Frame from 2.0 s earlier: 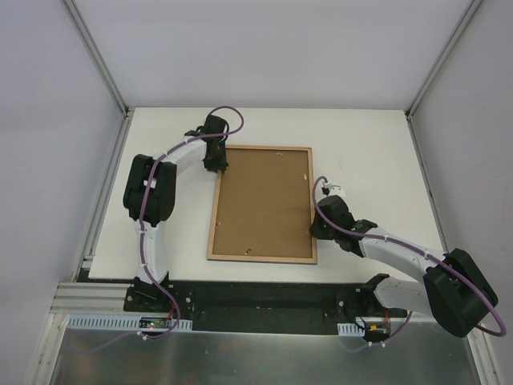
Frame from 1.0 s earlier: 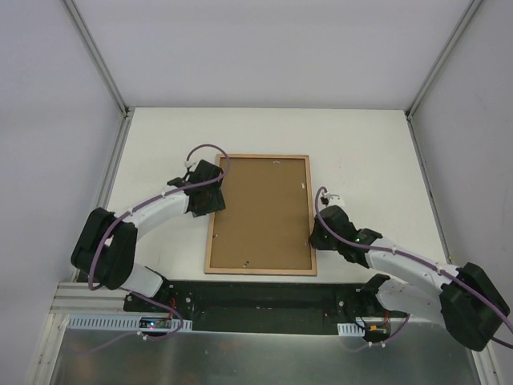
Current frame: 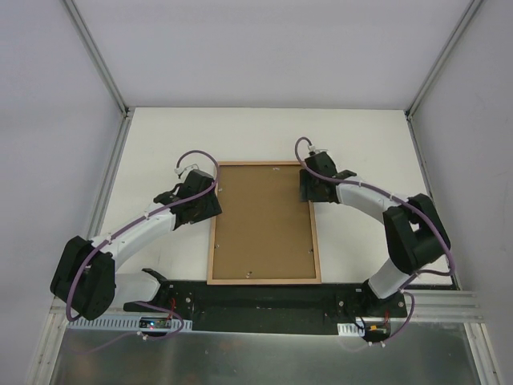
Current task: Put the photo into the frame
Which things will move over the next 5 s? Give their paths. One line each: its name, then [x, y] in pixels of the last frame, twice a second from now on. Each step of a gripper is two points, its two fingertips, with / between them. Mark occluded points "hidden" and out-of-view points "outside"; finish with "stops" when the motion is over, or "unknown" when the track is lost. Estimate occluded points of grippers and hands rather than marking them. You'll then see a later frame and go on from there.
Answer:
blue picture frame with brown backing: [264, 221] [264, 221] [264, 221] [265, 220] [269, 217] [279, 214] [283, 214] [283, 213] [282, 209] [271, 196] [272, 192]
robot's left gripper: [205, 214]/[218, 210] [205, 213]/[218, 209] [206, 213]/[218, 210] [206, 214]/[218, 210] [204, 225]/[219, 216] [206, 236]/[219, 224] [210, 255]/[223, 244] [215, 265]/[225, 256] [212, 246]/[217, 243] [198, 216]/[202, 213] [202, 222]/[214, 210]
robot's right gripper: [304, 197]/[320, 197] [304, 191]/[317, 192] [304, 190]/[314, 190] [306, 190]/[311, 190] [315, 188]/[318, 189] [333, 193]/[336, 194] [334, 194]/[337, 195] [334, 194]/[337, 195] [329, 194]/[342, 200] stops

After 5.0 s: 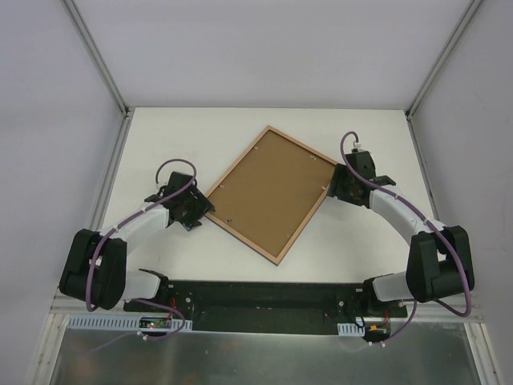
blue picture frame with brown backing: [272, 192] [272, 192] [272, 192] [272, 191] [272, 190] [264, 208] [265, 216] stops
robot's left gripper: [202, 221]/[213, 210] [213, 230]/[223, 216] [221, 227]/[230, 214] [223, 227]/[228, 219] [221, 221]/[222, 221] [198, 223]/[199, 223] [198, 222]/[199, 222] [197, 214]/[202, 213] [194, 210]/[207, 206] stops
robot's right gripper: [330, 192]/[346, 198] [330, 192]/[346, 198] [331, 192]/[347, 197] [331, 192]/[347, 197] [331, 194]/[347, 199] [330, 196]/[345, 200] [320, 201]/[338, 202] [316, 210]/[333, 211] [316, 214]/[334, 216] [320, 218]/[334, 219] [322, 217]/[334, 217]

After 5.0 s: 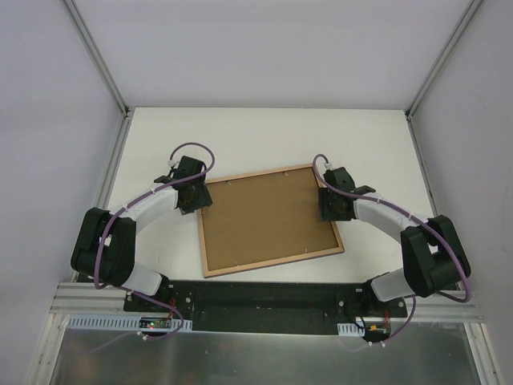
robot's left gripper: [195, 209]/[207, 204] [195, 209]/[207, 204] [195, 209]/[207, 204] [195, 207]/[207, 203] [194, 208]/[206, 203] [194, 209]/[206, 204] [194, 210]/[206, 205] [194, 202]/[209, 196] [215, 215]/[232, 216] [245, 226]/[259, 236] [259, 233]/[270, 246]
robot's right gripper: [322, 217]/[335, 218] [324, 217]/[334, 217] [329, 216]/[330, 216] [324, 217]/[334, 217] [322, 216]/[335, 216] [321, 218]/[331, 218] [325, 218]/[330, 218] [325, 217]/[330, 217] [326, 207]/[326, 207] [326, 204]/[333, 204] [324, 204]/[331, 205]

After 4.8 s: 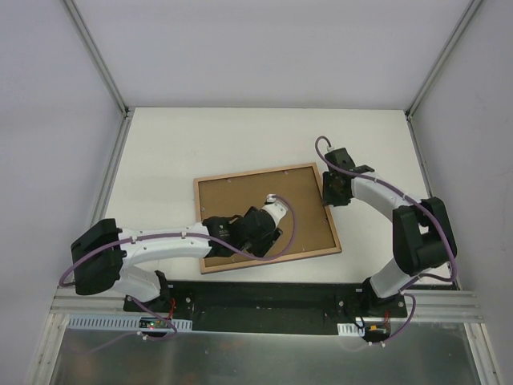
blue picture frame with brown backing: [264, 217] [264, 217] [266, 215] [269, 210] [270, 207] [271, 205] [273, 203] [271, 193] [261, 184] [254, 171] [243, 162]
robot's left gripper: [254, 232]/[267, 244] [269, 240]/[279, 255] [288, 251]/[294, 270] [289, 245]/[295, 264] [291, 237]/[295, 250] [303, 239]/[303, 241] [305, 234]/[305, 236] [300, 218]/[301, 220] [292, 201]/[293, 204] [283, 174]/[284, 177] [274, 141]/[276, 145]
robot's right gripper: [326, 203]/[333, 204] [324, 206]/[328, 206] [328, 208]/[331, 208] [332, 203]/[335, 203] [331, 202]/[335, 202] [333, 199]/[336, 199] [328, 191]/[345, 192] [337, 164]/[364, 168] [364, 157]/[391, 168] [365, 162]/[390, 175] [351, 167]/[373, 180]

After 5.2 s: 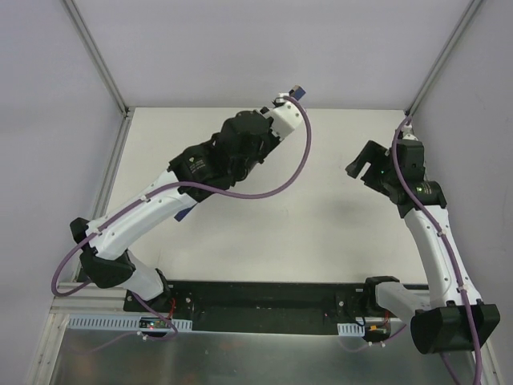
blue picture frame with brown backing: [238, 159] [235, 156] [236, 161] [227, 189] [243, 192] [257, 199] [268, 207] [269, 212] stops
robot's left gripper: [263, 127]/[267, 130] [249, 111]/[253, 114] [237, 107]/[241, 108] [225, 126]/[229, 126] [219, 135]/[222, 134] [229, 160]/[232, 159] [230, 173]/[235, 170] [224, 180]/[234, 174] [211, 183]/[224, 175] [204, 192]/[209, 189] [211, 211]/[211, 211]
robot's right gripper: [348, 167]/[370, 179] [340, 173]/[361, 184] [334, 177]/[353, 187] [328, 183]/[347, 193] [322, 190]/[341, 198] [316, 190]/[335, 199] [312, 191]/[331, 200] [312, 191]/[330, 200] [309, 192]/[328, 201] [310, 206]/[327, 211] [317, 213]/[321, 214]

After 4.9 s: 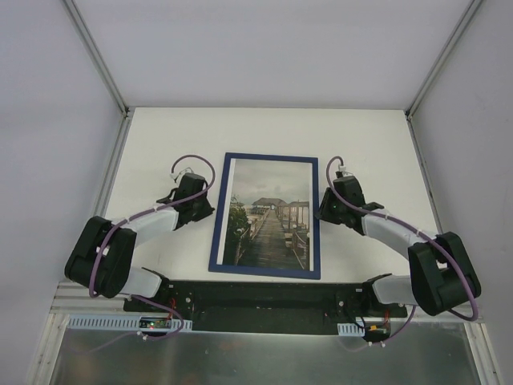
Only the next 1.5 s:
robot's left gripper: [210, 210]/[210, 210] [215, 204]/[215, 204] [207, 203]/[216, 200] [199, 199]/[224, 195]
robot's right gripper: [317, 214]/[322, 215] [314, 202]/[317, 203] [309, 198]/[329, 202] [325, 191]/[350, 196]

